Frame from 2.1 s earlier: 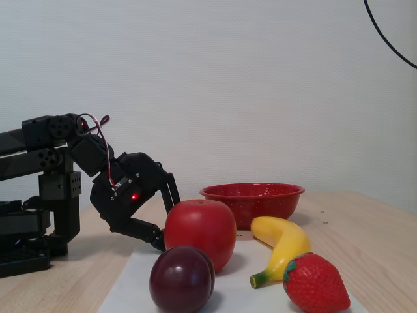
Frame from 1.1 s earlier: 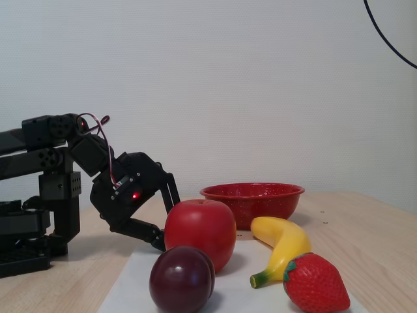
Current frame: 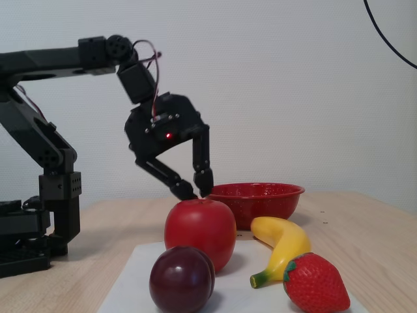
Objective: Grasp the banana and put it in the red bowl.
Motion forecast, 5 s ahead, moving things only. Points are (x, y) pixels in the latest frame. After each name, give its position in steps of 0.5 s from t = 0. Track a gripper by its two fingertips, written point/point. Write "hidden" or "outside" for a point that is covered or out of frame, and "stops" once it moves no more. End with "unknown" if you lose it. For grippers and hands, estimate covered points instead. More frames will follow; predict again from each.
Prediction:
yellow banana: (285, 245) (285, 245) (285, 245) (285, 245) (285, 245) (285, 245) (285, 245) (284, 245) (277, 230) (262, 193) (248, 156)
black robot gripper: (195, 202)/(204, 197) (212, 184)/(221, 180) (225, 191)/(255, 180) (232, 210)/(292, 191) (248, 228)/(312, 208) (255, 247)/(317, 231) (261, 258)/(319, 245) (265, 257)/(313, 247) (263, 241)/(303, 232) (252, 205)/(287, 191) (242, 168)/(270, 150)

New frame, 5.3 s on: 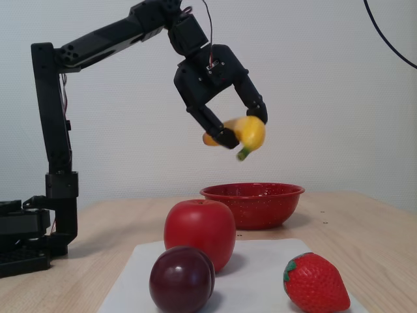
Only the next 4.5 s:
yellow banana: (239, 134) (258, 157) (266, 185) (244, 189) stops
black robot gripper: (235, 146)/(260, 126) (240, 168)/(263, 145) (244, 186)/(263, 161) (245, 176)/(253, 170) (236, 148)/(243, 141) (220, 166)/(225, 158) (222, 198)/(227, 192) (217, 211)/(223, 203) (185, 240)/(194, 229) (173, 251)/(182, 239)

